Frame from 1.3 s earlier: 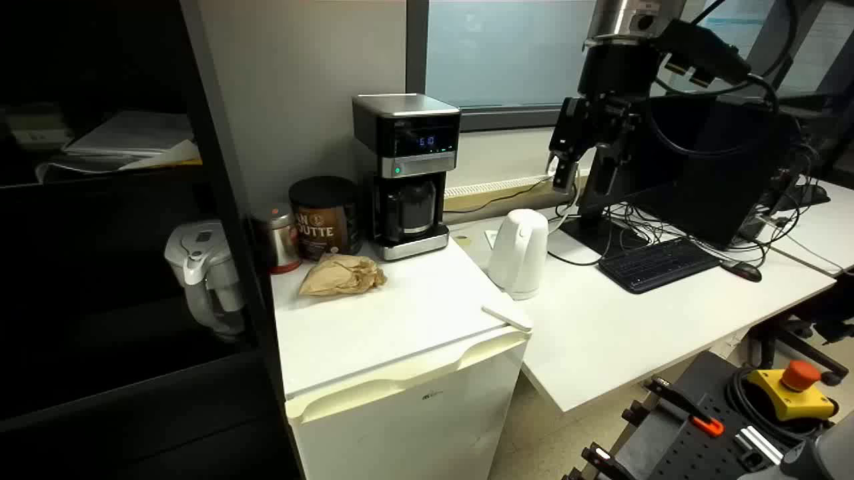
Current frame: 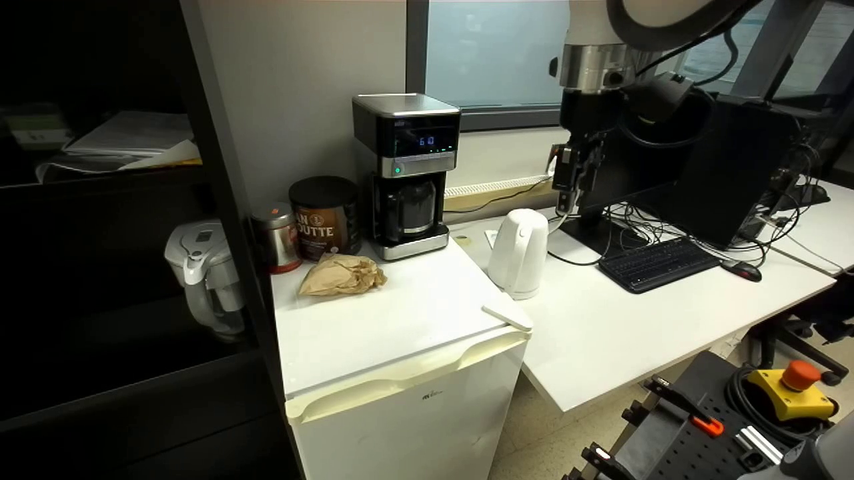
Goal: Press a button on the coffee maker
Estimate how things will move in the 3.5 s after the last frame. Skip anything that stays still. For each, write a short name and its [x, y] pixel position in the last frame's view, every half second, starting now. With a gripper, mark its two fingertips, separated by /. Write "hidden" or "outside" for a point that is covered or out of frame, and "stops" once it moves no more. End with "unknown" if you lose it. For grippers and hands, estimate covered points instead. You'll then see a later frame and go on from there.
gripper: [586, 189]/[565, 211] [544, 187]/[540, 202] [506, 172]/[506, 173] [482, 146]/[482, 147] [467, 153]/[467, 154] [452, 156]/[452, 157] [447, 157]/[447, 158] [442, 164]/[442, 166]

